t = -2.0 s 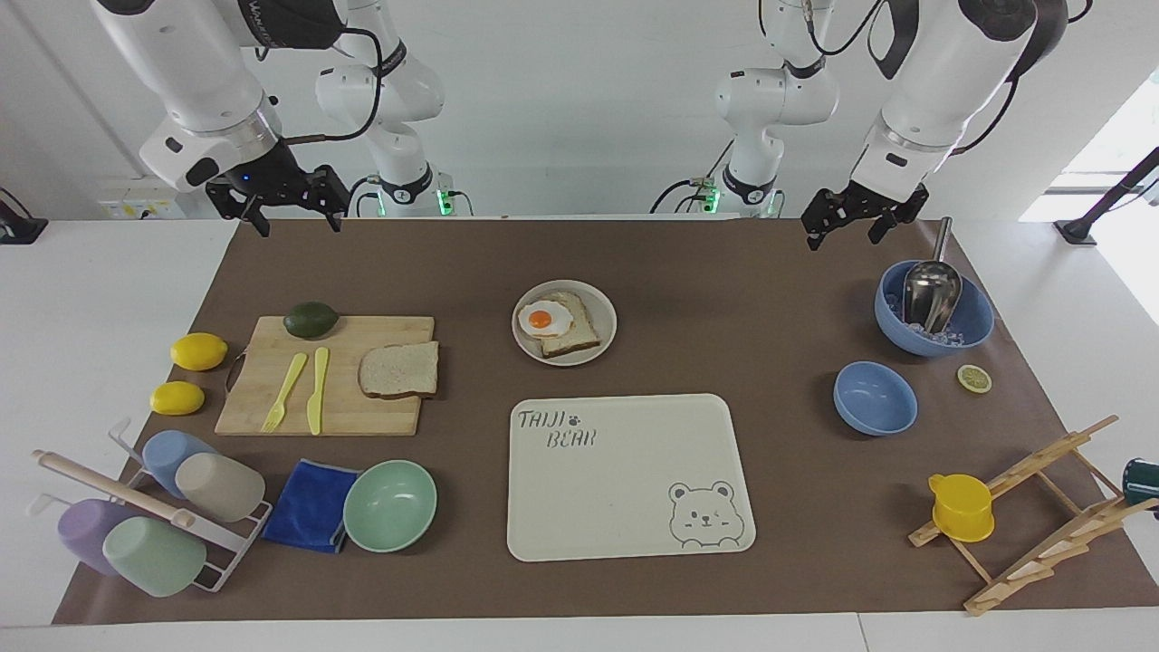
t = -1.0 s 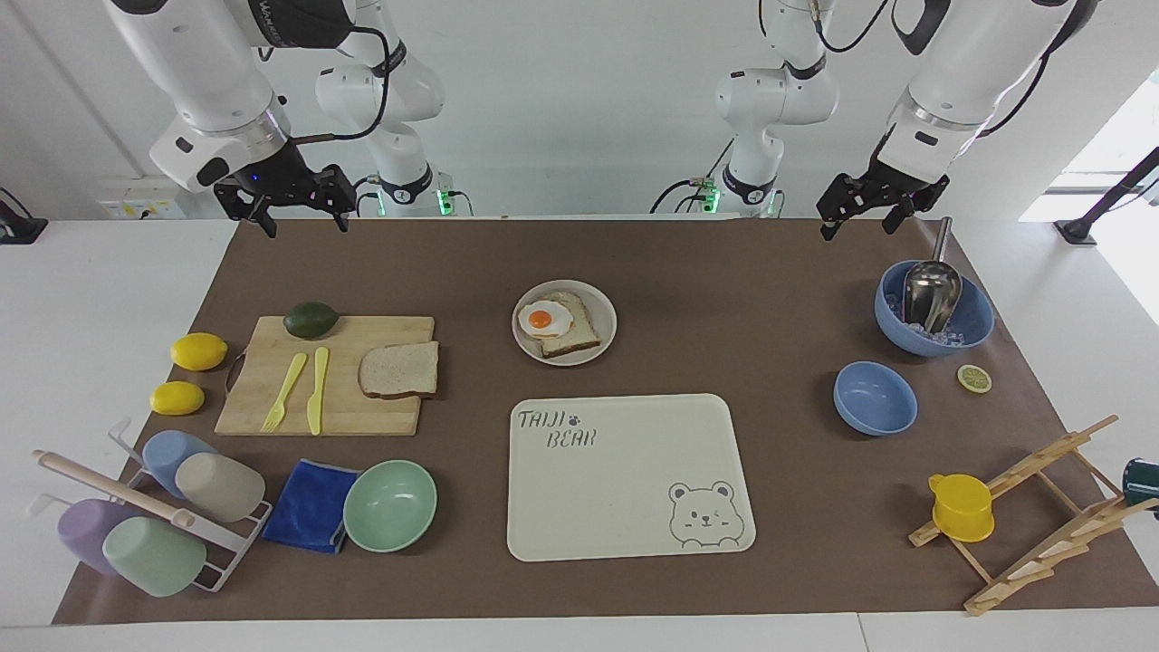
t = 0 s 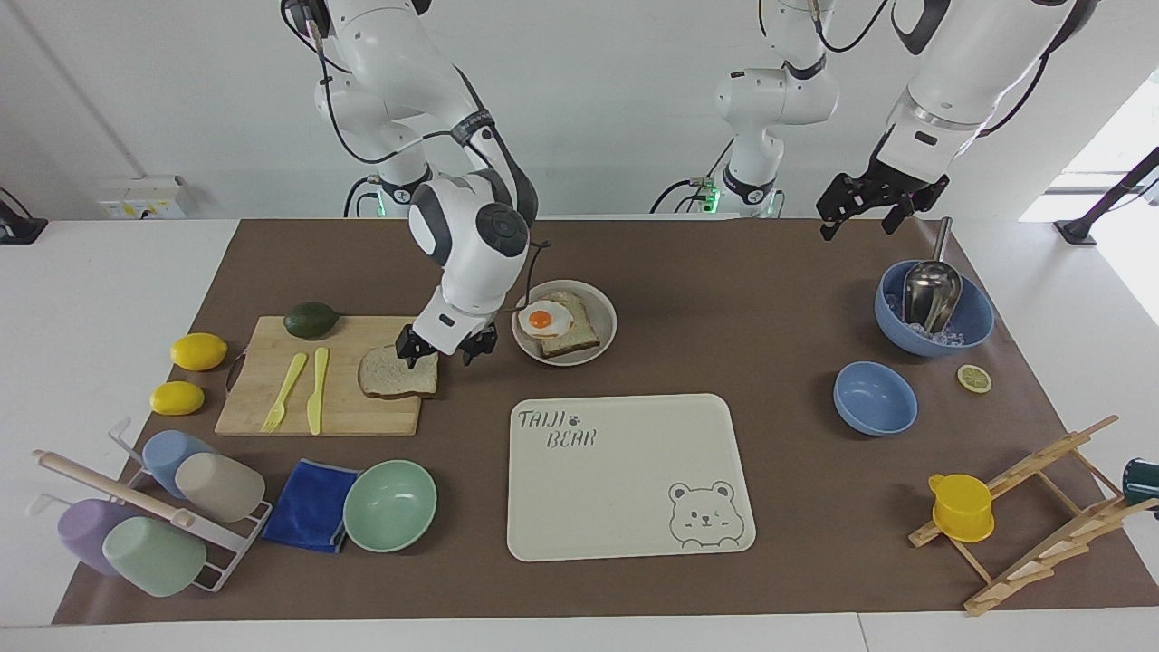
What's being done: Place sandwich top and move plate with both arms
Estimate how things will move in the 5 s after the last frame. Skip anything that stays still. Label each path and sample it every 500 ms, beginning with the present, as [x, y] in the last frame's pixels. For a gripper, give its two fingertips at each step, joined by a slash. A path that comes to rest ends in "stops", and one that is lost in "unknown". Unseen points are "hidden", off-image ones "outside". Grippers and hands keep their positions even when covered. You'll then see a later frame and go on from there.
plain bread slice: [398, 369] [398, 369] [398, 369] [400, 368] [447, 351] [518, 326] [552, 322] [567, 319] stops
robot's left gripper: [828, 235]/[885, 228] [828, 235]/[885, 229] [827, 235]/[884, 229] [827, 235]/[884, 229] [827, 235]/[884, 229] [827, 235]/[884, 229] [826, 236]/[883, 230] [825, 236]/[882, 230] [825, 239]/[882, 233] [805, 260]/[859, 255] [692, 290]/[740, 290]
robot's right gripper: [411, 363]/[463, 361] [411, 371]/[460, 375] [403, 368]/[451, 374] [411, 364]/[436, 366] [472, 333]/[477, 334] [560, 300]/[564, 300] [572, 307]/[576, 307] [587, 304]/[591, 304] [565, 307]/[603, 308] [463, 271]/[522, 270] [341, 235]/[407, 234]

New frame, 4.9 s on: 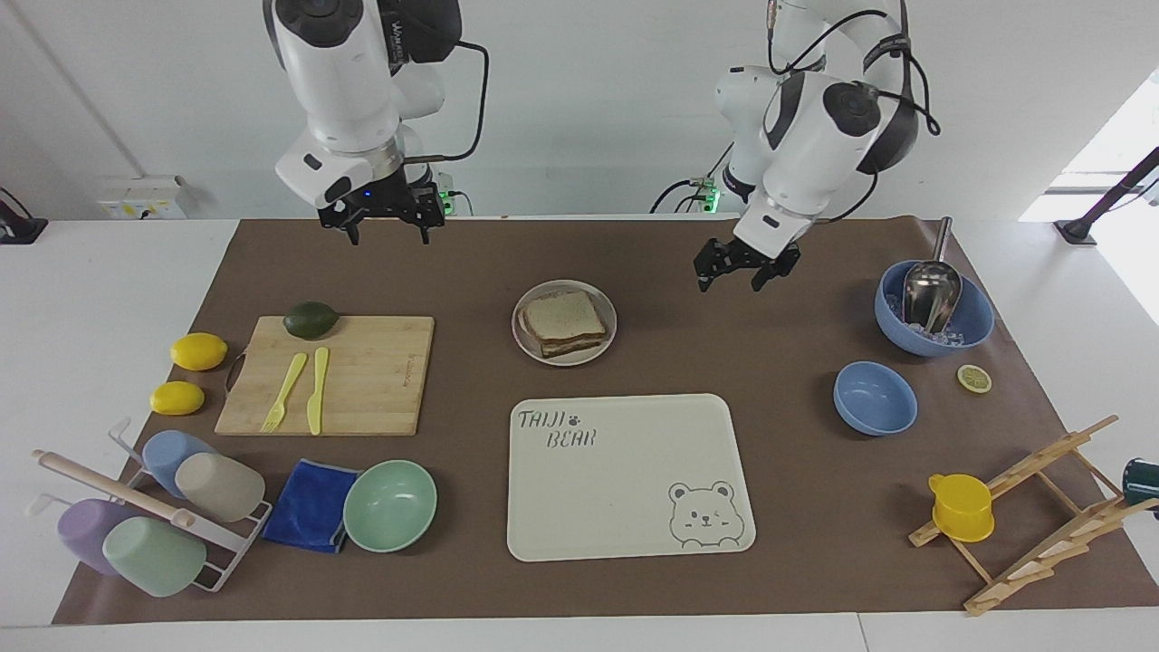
plain bread slice: [565, 319] [565, 319] [565, 319] [565, 319] [565, 319] [563, 317] [571, 323] [597, 348] [612, 412] [611, 443] [612, 450]
round white plate: [565, 322] [565, 322] [565, 322] [565, 322] [565, 322] [563, 321] [573, 327] [598, 351] [611, 413] [610, 443] [610, 452]
bread slice with fried egg: [563, 322] [563, 322] [563, 322] [563, 322] [563, 322] [563, 322] [571, 332] [597, 357] [612, 420] [611, 451] [611, 458]
robot's left gripper: [706, 289]/[754, 288] [625, 303]/[669, 303] [602, 316]/[642, 315] [603, 317]/[629, 317] [606, 317]/[609, 317] [606, 318]/[608, 318] [617, 318]/[619, 318] [648, 334]/[650, 334] [660, 390]/[661, 389] [657, 429]/[659, 428] [659, 433]/[661, 433]
robot's right gripper: [355, 239]/[420, 238] [297, 218]/[364, 218] [285, 210]/[350, 213] [286, 215]/[351, 216] [284, 217]/[348, 219] [287, 218]/[352, 219] [270, 224]/[335, 227] [254, 230]/[319, 234] stops

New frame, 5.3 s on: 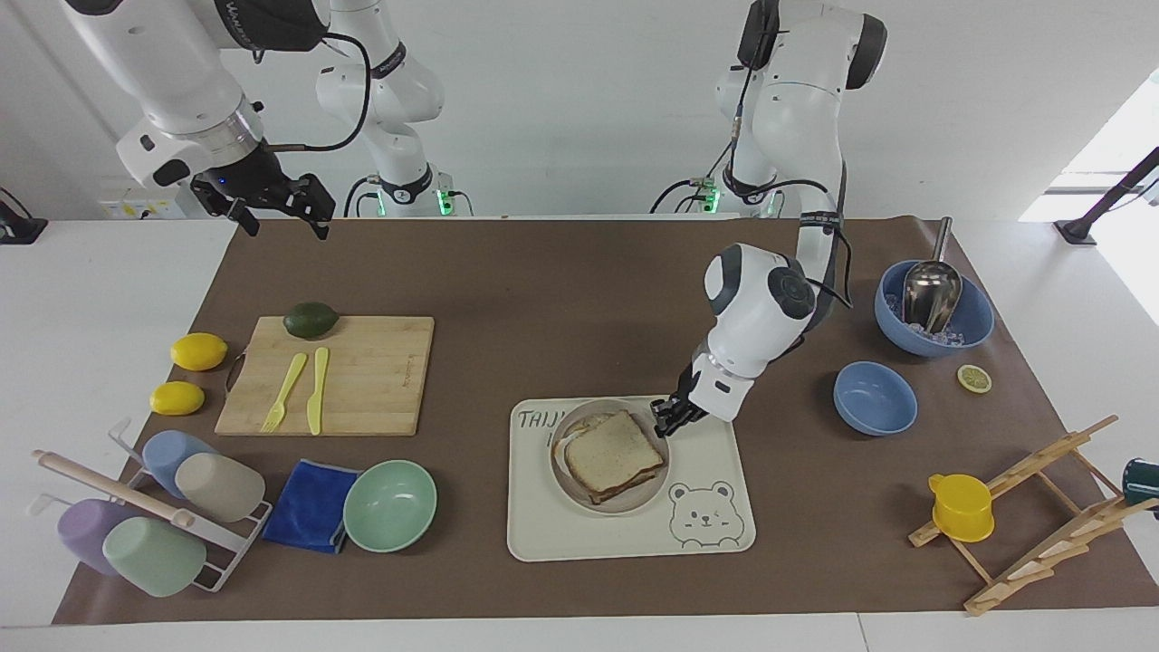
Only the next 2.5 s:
robot's left gripper: [657, 436]/[667, 434] [661, 439]/[703, 431] [753, 396]/[800, 386] [798, 302]/[853, 296] [794, 250]/[849, 246] [806, 249]/[862, 245]

